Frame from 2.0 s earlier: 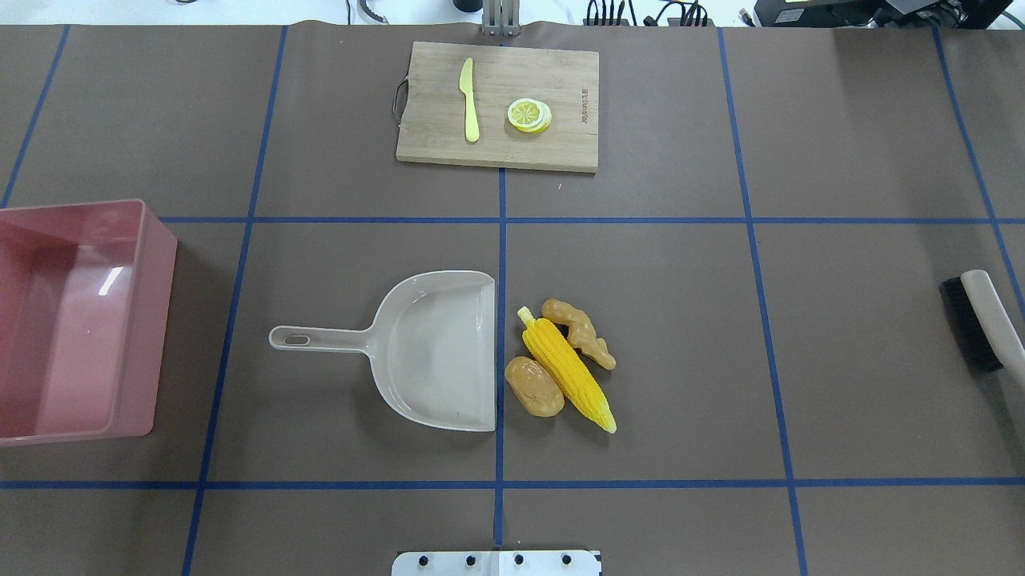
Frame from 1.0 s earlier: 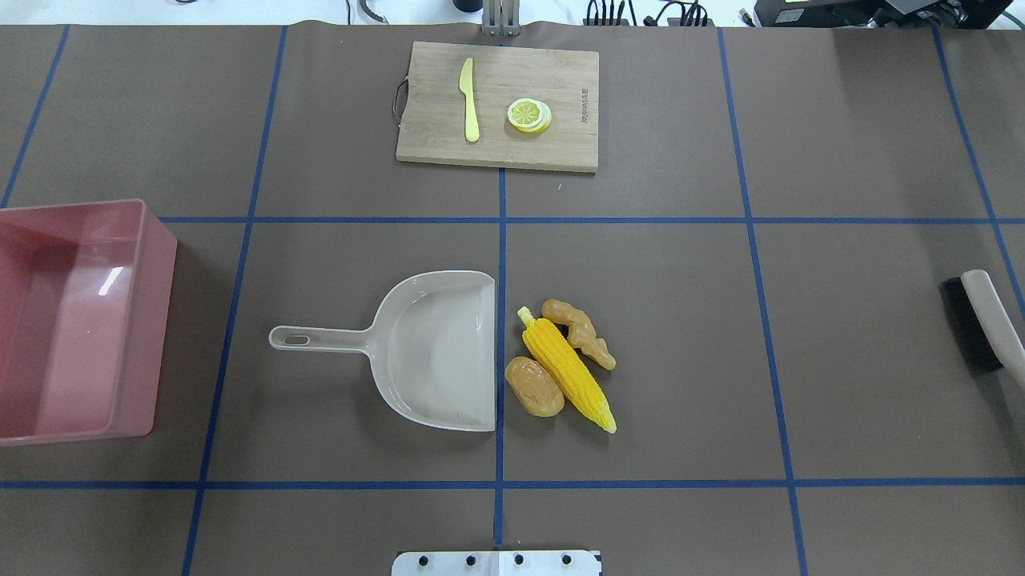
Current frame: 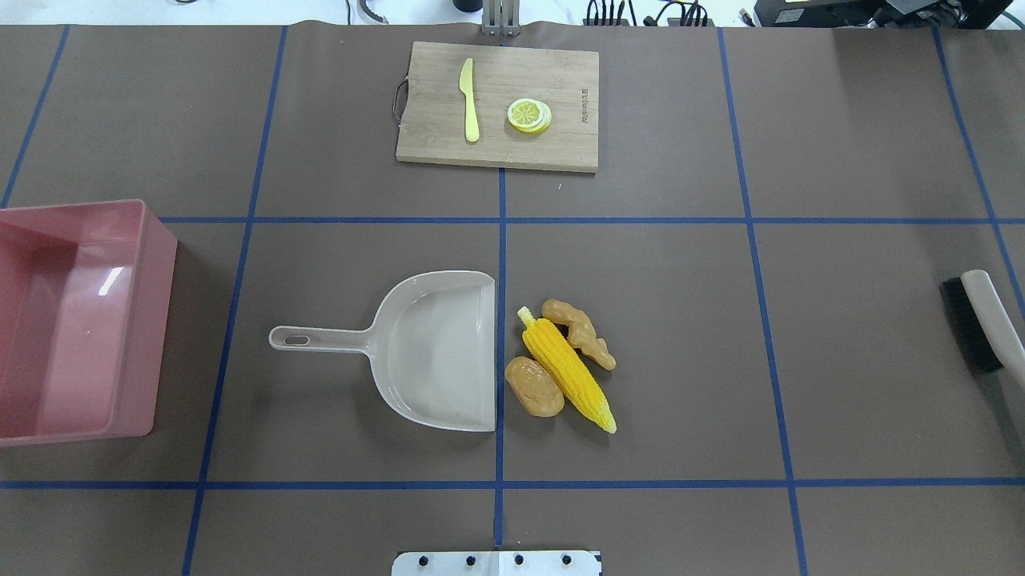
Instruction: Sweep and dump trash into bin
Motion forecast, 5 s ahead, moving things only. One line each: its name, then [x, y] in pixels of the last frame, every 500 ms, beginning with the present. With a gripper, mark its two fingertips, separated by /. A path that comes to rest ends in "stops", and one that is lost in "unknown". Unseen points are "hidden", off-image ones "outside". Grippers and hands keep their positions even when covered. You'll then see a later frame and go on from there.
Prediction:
white brush with black bristles: [995, 334] [995, 334] [995, 334] [995, 334] [995, 334] [995, 334] [995, 334] [998, 334] [1003, 334] [978, 338] [896, 353]
robot's left gripper: outside outside [63, 158]/[103, 195] [222, 156]/[248, 206] [297, 182]/[314, 239] [327, 175]/[335, 239] [324, 190]/[323, 258] [332, 240]/[330, 307] [330, 269]/[328, 333] [335, 282]/[336, 344] [345, 291]/[346, 350]
robot's right gripper: outside outside outside outside outside outside [1006, 424]/outside [1009, 440]/outside [1020, 451]/outside [1009, 454]/outside [913, 447]/[930, 447]

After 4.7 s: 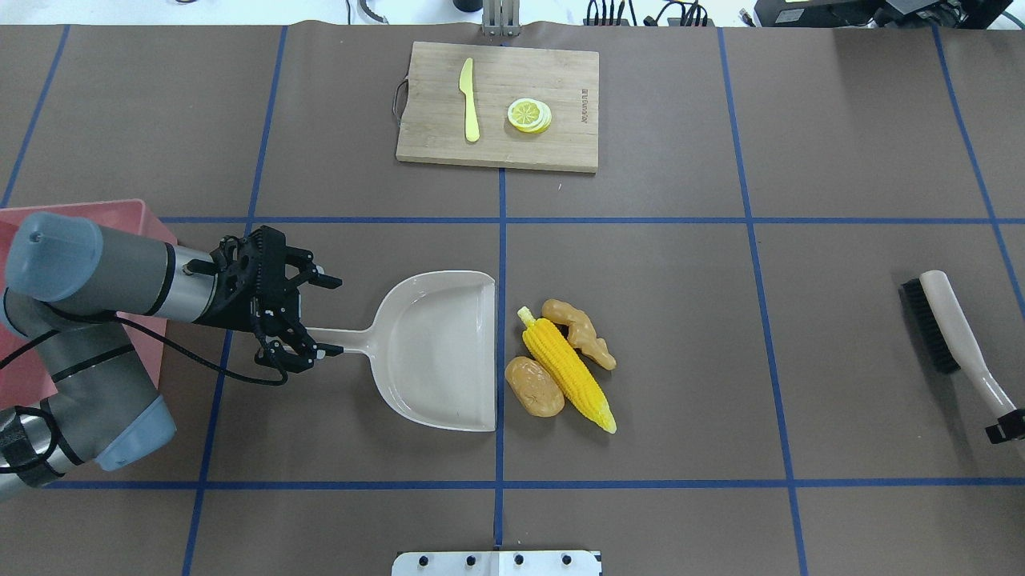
white brush with black bristles: [958, 341] [840, 364] [721, 388] [653, 402] [636, 407] [598, 408] [562, 408] [527, 408] [498, 403] [497, 377] [497, 352]
yellow corn cob: [567, 371] [567, 371] [567, 371] [567, 371] [567, 371] [554, 374] [523, 380] [492, 385] [468, 388] stops
brown potato: [533, 386] [533, 386] [533, 386] [533, 386] [533, 386] [522, 391] [492, 399] [454, 396] [420, 392] [417, 389] [413, 386]
tan ginger root: [580, 331] [580, 331] [580, 331] [579, 331] [578, 330] [563, 320] [531, 313] [509, 309] [491, 306] [485, 306] [479, 307]
robot's left gripper: [340, 287]/[341, 347] [354, 301]/[356, 360] [363, 316]/[364, 374] [367, 315]/[370, 373] stops
robot's right gripper: [980, 452]/[996, 451] [853, 455]/[872, 456] [699, 491]/[721, 491] [656, 485]/[679, 484] [636, 491]/[657, 490] [592, 490]/[612, 489] [553, 487]/[574, 486] [509, 483]/[530, 483] [476, 485]/[497, 486] [436, 488]/[458, 490] [455, 450]/[478, 454]

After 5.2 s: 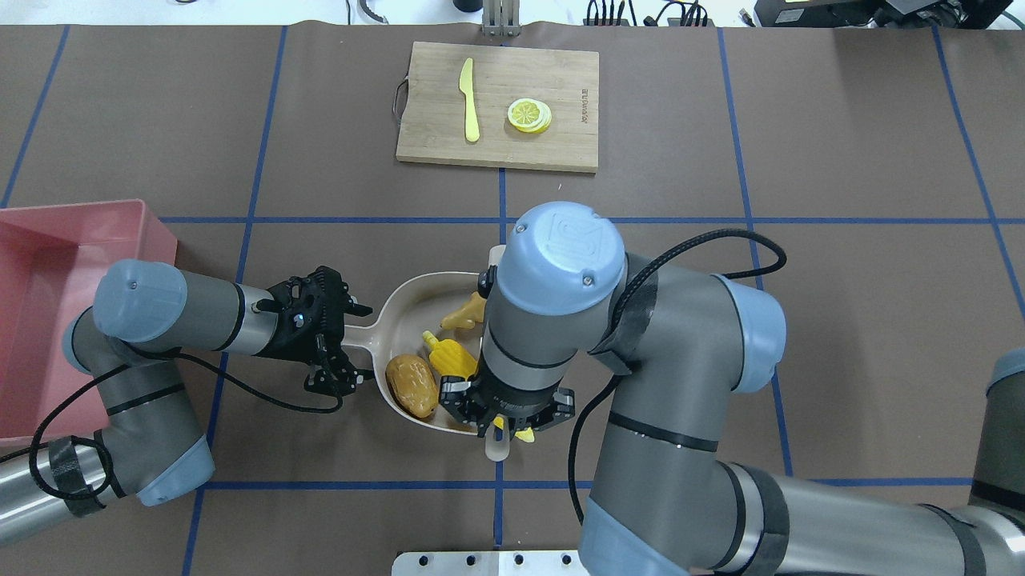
white brush with black bristles: [497, 344] [521, 324] [546, 304] [547, 314] [523, 343] [501, 354] [478, 360] [452, 359] [427, 358] [414, 345] [482, 309]
tan ginger root: [477, 307] [480, 307] [482, 306] [480, 308] [466, 314] [441, 325] [426, 331] hidden hidden hidden [424, 321]
robot's right gripper: [473, 425]/[496, 429] [519, 381]/[541, 383] [558, 373]/[579, 374] [556, 384]/[575, 383] [527, 418]/[547, 415] [493, 433]/[514, 431] [466, 431]/[487, 429] [438, 428]/[459, 427] [417, 430]/[439, 430] [402, 424]/[426, 424] [468, 397]/[493, 398]

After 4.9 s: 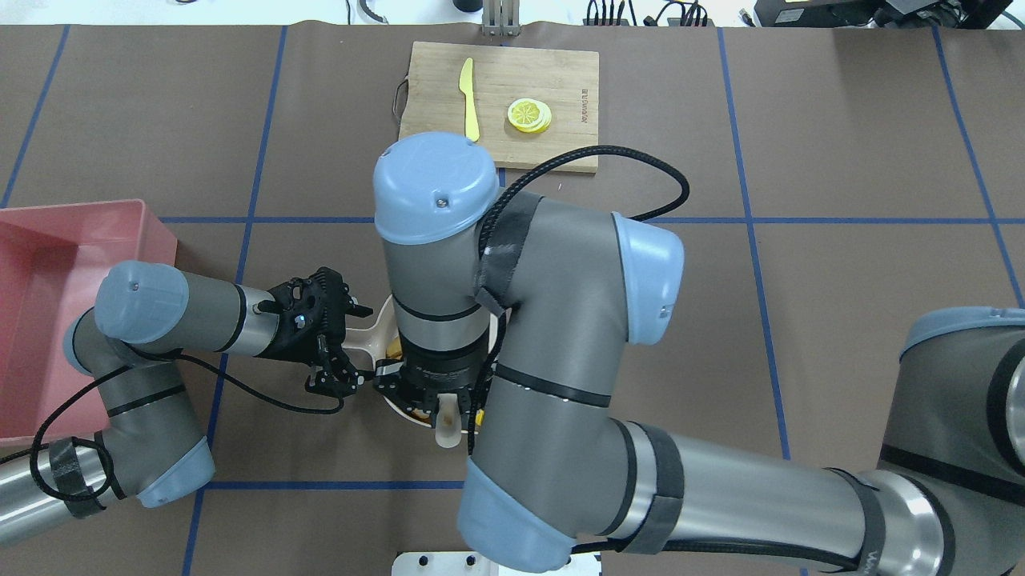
beige dustpan: [410, 349] [414, 347] [417, 345] [419, 342] [420, 338] [421, 334] [431, 331] [432, 309] [379, 257] [276, 222] [145, 212]
white brush with black bristles: [436, 320] [624, 274] [721, 277] [807, 286] [868, 288] [917, 285] [954, 291] [988, 306] [1005, 319] [1002, 324] [999, 328]
yellow corn cob: [474, 392] [478, 393] [486, 383] [494, 371] [497, 366] [497, 365] [510, 365] [516, 347] [467, 297] [371, 253] [246, 228]
brown potato: [412, 386] [416, 384] [420, 381] [423, 379] [426, 376] [428, 374] [438, 373] [441, 355] [395, 305] [301, 274] [180, 266]
tan ginger root: [423, 322] [427, 320] [428, 317] [428, 315] [428, 312] [429, 309] [440, 305] [444, 280] [392, 228] [289, 198] [158, 194]
robot's left gripper: [370, 316]/[374, 373] [373, 319]/[377, 370] [379, 332]/[381, 357] [380, 337]/[381, 352] [380, 342]/[381, 346] [381, 344]/[381, 345] [390, 342]/[390, 344] [395, 326]/[396, 327] [353, 268]/[353, 269] [255, 253]/[255, 254] [115, 256]/[116, 257]
robot's right gripper: [435, 407]/[460, 409] [625, 360]/[647, 361] [774, 366]/[796, 365] [834, 383]/[857, 382] [877, 384]/[900, 383] [931, 382]/[953, 382] [968, 390]/[991, 390] [1011, 421]/outside outside outside [1018, 439]/outside

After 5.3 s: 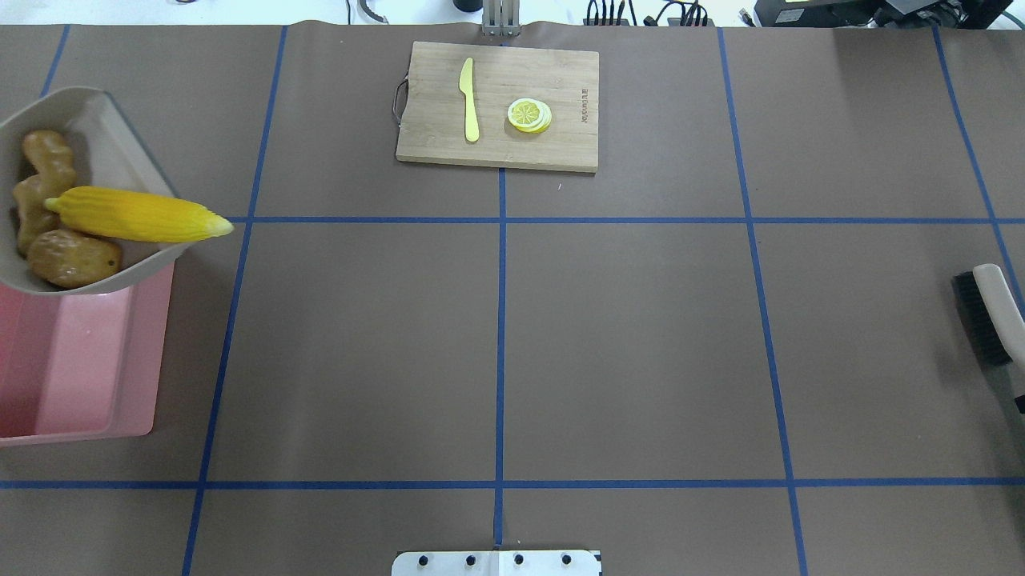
beige dustpan: [45, 203] [0, 223] [0, 244] [0, 267] [0, 261] [0, 233] [0, 216] hidden hidden [0, 153] [51, 169]
yellow corn cob: [138, 216] [31, 225] [3, 245] [0, 287] [23, 309] [65, 310] [67, 316] [59, 351] [42, 366] stops
brown potato: [74, 258] [0, 264] hidden hidden hidden hidden hidden [99, 249] [96, 262] stops
tan ginger root: [43, 187] hidden hidden hidden hidden [85, 256] [105, 273] [104, 285] [104, 301] stops
robot's left gripper: [8, 257]/[8, 258] outside outside outside outside outside outside outside outside outside outside
robot's right gripper: [1013, 428]/outside outside outside outside outside outside outside outside outside outside outside

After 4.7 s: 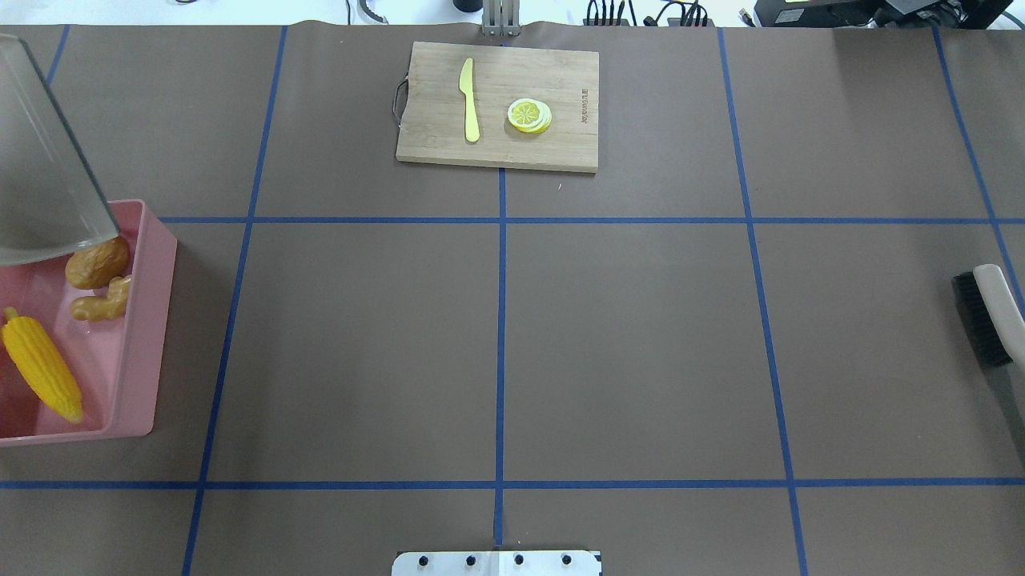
beige dustpan: [0, 160] [98, 177] [236, 212] [307, 250] [358, 283] [404, 315] [412, 329] [410, 332] stops
robot's left gripper: outside [36, 216]/[36, 217] [205, 236]/[205, 237] [262, 262]/[262, 264] [306, 293]/[306, 294] [367, 317]/[367, 318] [372, 330]/[372, 331] [359, 335]/[359, 337] [360, 336]/[360, 337] [364, 337]/[364, 338] [370, 334]/[370, 343]

